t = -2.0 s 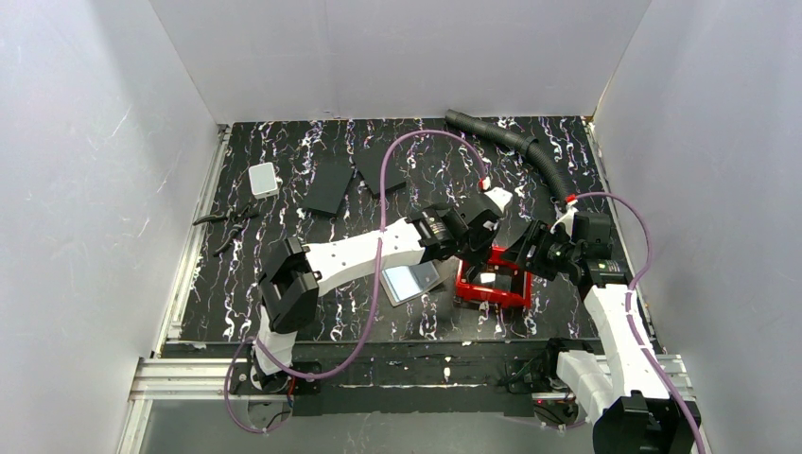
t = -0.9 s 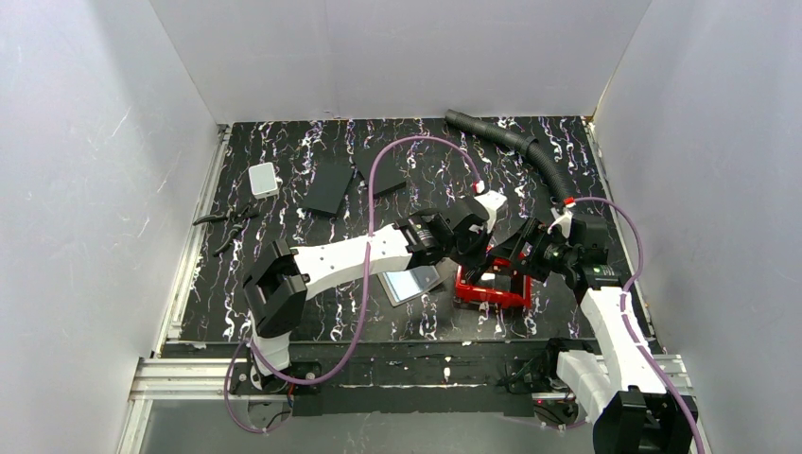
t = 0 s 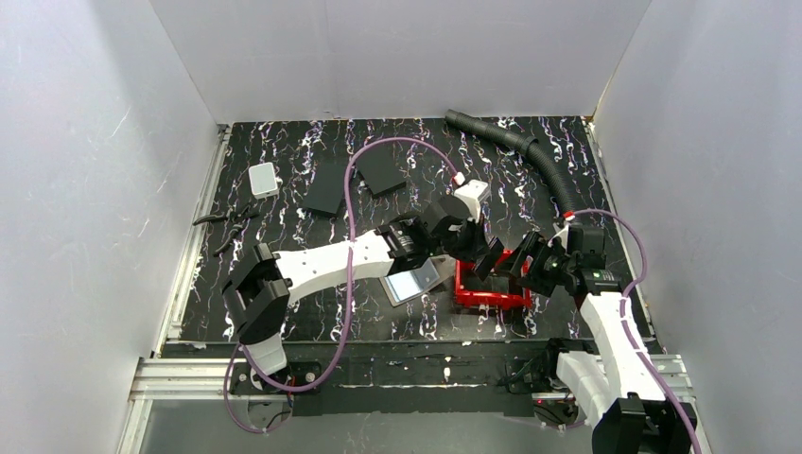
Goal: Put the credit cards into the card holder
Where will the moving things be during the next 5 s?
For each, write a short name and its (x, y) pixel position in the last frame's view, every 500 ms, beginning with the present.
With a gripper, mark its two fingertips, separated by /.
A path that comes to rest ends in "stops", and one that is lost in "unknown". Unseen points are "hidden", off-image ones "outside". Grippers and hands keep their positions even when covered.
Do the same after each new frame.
black credit card: (489, 258) (469, 245) (482, 242) (481, 246) (478, 254) (482, 256) (488, 240) (453, 248) (423, 257) (417, 272) (421, 267)
robot's left gripper: (489, 248)/(489, 249) (466, 236)/(467, 236) (478, 234)/(478, 234) (477, 232)/(478, 232) (470, 245)/(470, 244) (464, 251)/(465, 251) (479, 257)/(480, 257) (463, 264)/(482, 263) (384, 238)/(406, 231) (384, 278)/(388, 275) (391, 282)/(395, 279)
robot's right gripper: (497, 267)/(516, 280) (482, 260)/(490, 273) (481, 255)/(483, 260) (481, 258)/(482, 262) (483, 267)/(484, 268) (485, 274)/(485, 274) (515, 237)/(515, 237) (512, 244)/(512, 244) (462, 253)/(462, 253) (419, 278)/(419, 278) (427, 274)/(427, 274)

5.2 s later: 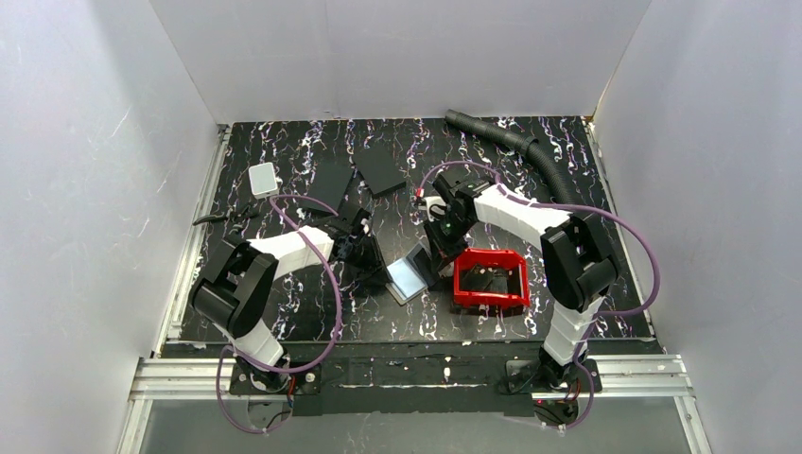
black credit card: (422, 265) (420, 263) (419, 264) (418, 266) (417, 267) (416, 267) (417, 259) (420, 246) (409, 244) (399, 232) (395, 227)
robot's left gripper: (386, 282)/(391, 280) (385, 282)/(391, 280) (385, 282)/(391, 280) (385, 282)/(390, 280) (385, 282)/(390, 280) (385, 282)/(391, 280) (380, 279)/(396, 274) (386, 267)/(404, 260) (368, 242)/(380, 228) (377, 229)/(380, 221) (389, 227)/(390, 223)
robot's right gripper: (433, 271)/(433, 271) (427, 272)/(427, 272) (422, 270)/(422, 270) (417, 273)/(417, 273) (417, 280)/(417, 280) (414, 279)/(414, 279) (425, 258)/(425, 258) (426, 252)/(426, 252) (413, 247)/(413, 247) (405, 235)/(405, 235) (403, 231)/(403, 231)

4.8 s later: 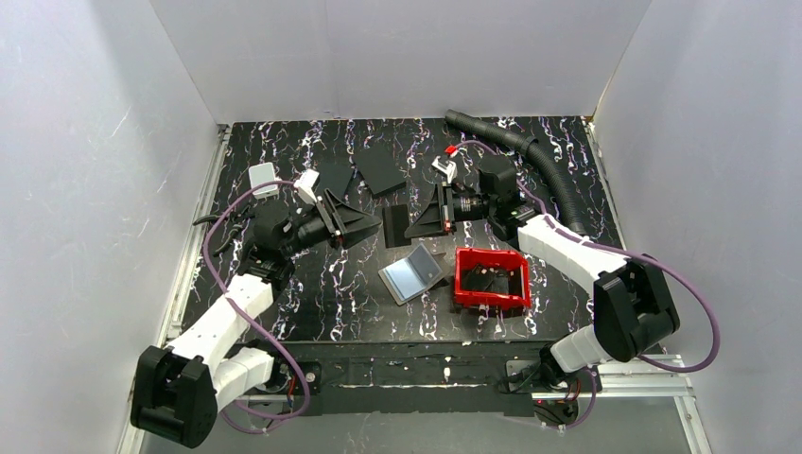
black credit card: (396, 226) (395, 228) (394, 226) (400, 261) (400, 266) (401, 266) (403, 267) (405, 268) stops
robot's left gripper: (378, 227)/(380, 219) (389, 225)/(390, 222) (384, 224)/(385, 224) (397, 261)/(397, 260) (398, 264)/(398, 263) (401, 263)/(401, 263) (401, 268)/(402, 268) (402, 267)/(402, 266) (403, 270)/(403, 269) stops
robot's right gripper: (404, 233)/(404, 233) (402, 231)/(402, 231) (406, 218)/(415, 220) (436, 255)/(443, 254) (435, 262)/(441, 261) (439, 267)/(439, 267) stops

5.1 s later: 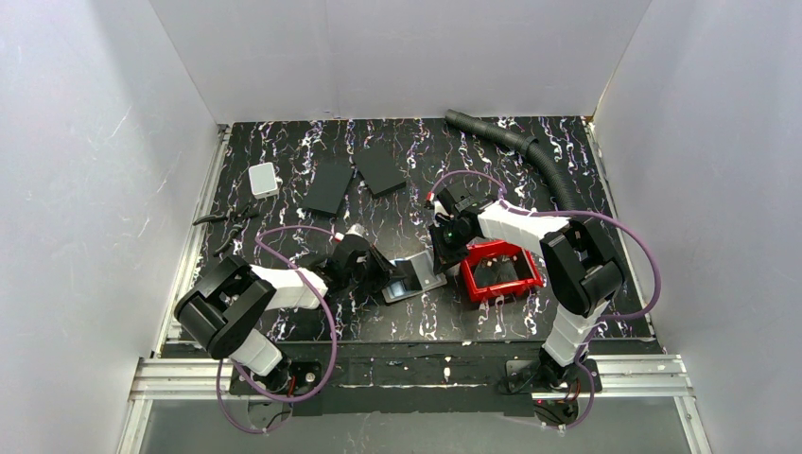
robot's left gripper: (405, 274)/(405, 274) (403, 274)/(404, 274) (403, 273)/(404, 272) (405, 270)/(406, 269) (406, 269)/(406, 268) (403, 270)/(403, 269) (403, 270)/(403, 270) (401, 274)/(409, 265) (400, 274)/(418, 260) (394, 278)/(415, 265) (392, 280)/(412, 268)

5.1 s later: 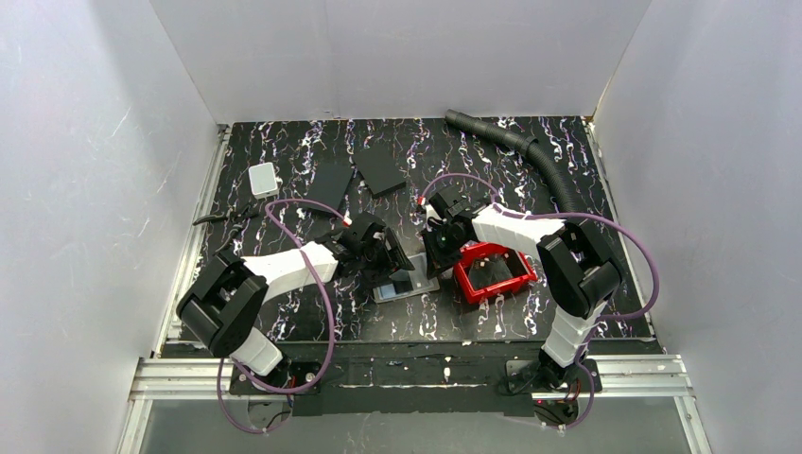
robot's left gripper: (392, 280)/(412, 268) (401, 276)/(420, 265) (405, 275)/(425, 265) (406, 274)/(425, 264) (412, 275)/(431, 264) (411, 274)/(432, 263) (413, 272)/(433, 260) (410, 270)/(432, 259) (362, 275)/(386, 260) (347, 290)/(372, 273) (351, 292)/(376, 275)
robot's right gripper: (428, 276)/(428, 276) (427, 277)/(427, 277) (427, 276)/(427, 276) (433, 267)/(436, 267) (431, 271)/(431, 271) (436, 265)/(436, 265) (435, 263)/(435, 263) (434, 264)/(435, 264) (413, 264)/(431, 257) (388, 289)/(401, 280) (390, 284)/(402, 277)

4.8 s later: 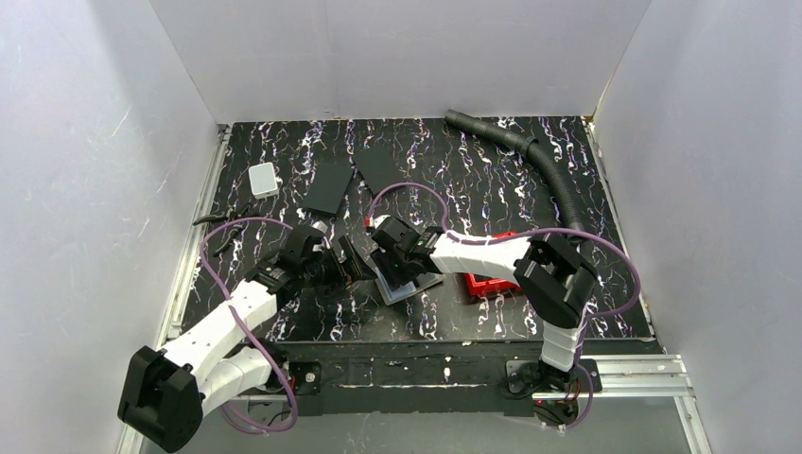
robot's left gripper: (351, 292)/(375, 275) (353, 290)/(377, 272) (359, 289)/(381, 272) (371, 287)/(383, 278) (359, 293)/(377, 279) (358, 296)/(376, 283) (366, 293)/(383, 279) (386, 278)/(400, 266) (393, 276)/(405, 266) (401, 268)/(408, 263) (412, 261)/(416, 258)
robot's right gripper: (391, 284)/(402, 277) (393, 279)/(394, 279) (399, 276)/(399, 276) (395, 284)/(407, 277) (388, 297)/(403, 279) (394, 285)/(397, 282) (401, 273)/(401, 273) (421, 263)/(425, 262) stops

